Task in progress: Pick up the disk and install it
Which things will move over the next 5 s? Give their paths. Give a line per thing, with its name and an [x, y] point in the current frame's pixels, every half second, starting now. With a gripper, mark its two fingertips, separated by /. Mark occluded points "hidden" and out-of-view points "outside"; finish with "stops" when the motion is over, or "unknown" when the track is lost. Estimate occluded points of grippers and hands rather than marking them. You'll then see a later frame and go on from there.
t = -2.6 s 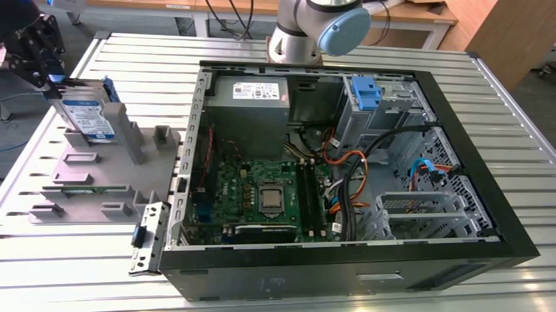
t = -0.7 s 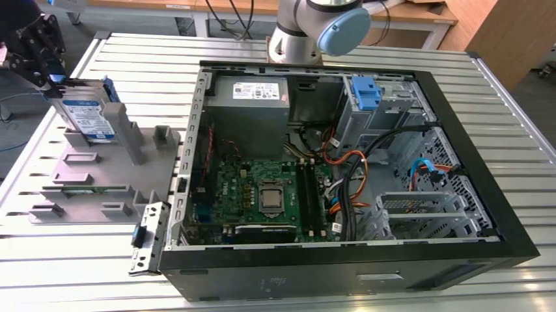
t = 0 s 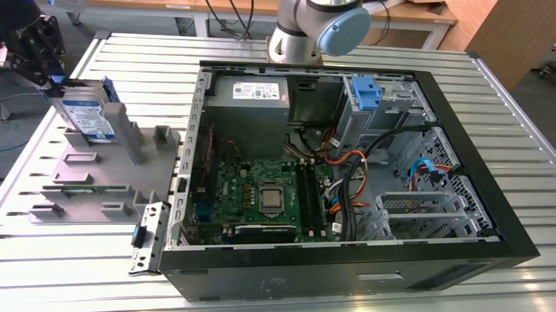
hard disk in blue caddy: [89, 111] [89, 111] [89, 111] [89, 110] [88, 109] [88, 107] [88, 107] [87, 106] [86, 105] [83, 100] [80, 96]
gripper: [64, 89]/[57, 100] [64, 89]/[58, 100] [64, 89]/[58, 100] [64, 89]/[58, 100] [63, 87]/[56, 98] [62, 85]/[55, 96] [62, 85]/[55, 96] [61, 85]/[55, 96] [60, 82]/[53, 93] [57, 78]/[50, 89] [53, 72]/[46, 83]

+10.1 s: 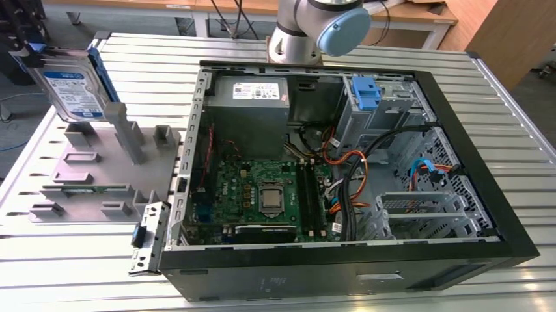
hard disk in blue caddy: [74, 85] [73, 84] [72, 82] [71, 80] [70, 78] [69, 76] [69, 74] stops
gripper: [45, 60]/[37, 71] [45, 59]/[37, 70] [43, 57]/[35, 68] [41, 54]/[33, 65] [39, 51]/[31, 62] [38, 49]/[29, 60] [37, 48]/[28, 58] [36, 47]/[28, 58] stops

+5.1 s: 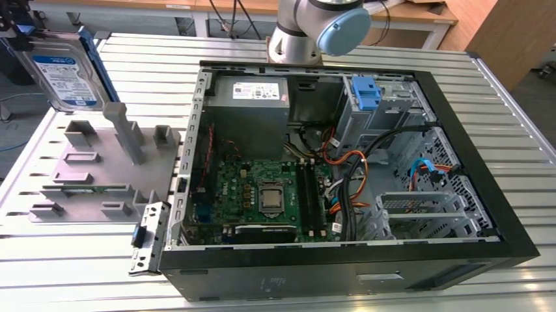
hard disk in blue caddy: [67, 71] [66, 70] [66, 70] [65, 68] [65, 68] [64, 67] [64, 66] [63, 64] [62, 62] [60, 58] [57, 53]
gripper: [34, 44]/[25, 55] [34, 43]/[25, 54] [33, 41]/[24, 52] [32, 40]/[23, 51] [31, 39]/[22, 50] [30, 38]/[21, 49] [30, 37]/[21, 48] [29, 36]/[20, 47] [27, 33]/[18, 44] [25, 30]/[16, 41] [22, 25]/[12, 36]

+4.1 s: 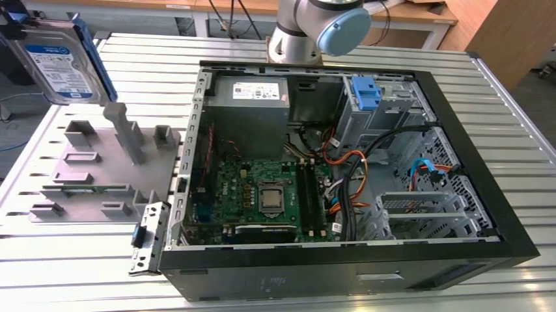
hard disk in blue caddy: [62, 62] [59, 57] [57, 52] [55, 47] [52, 42] [49, 36] [46, 29] [43, 23] [39, 16] [38, 12] [39, 11]
gripper: [27, 33]/[18, 44] [25, 29]/[15, 40] [21, 24]/[12, 35] [17, 17]/[6, 28] [11, 8]/outside outside outside outside outside outside outside

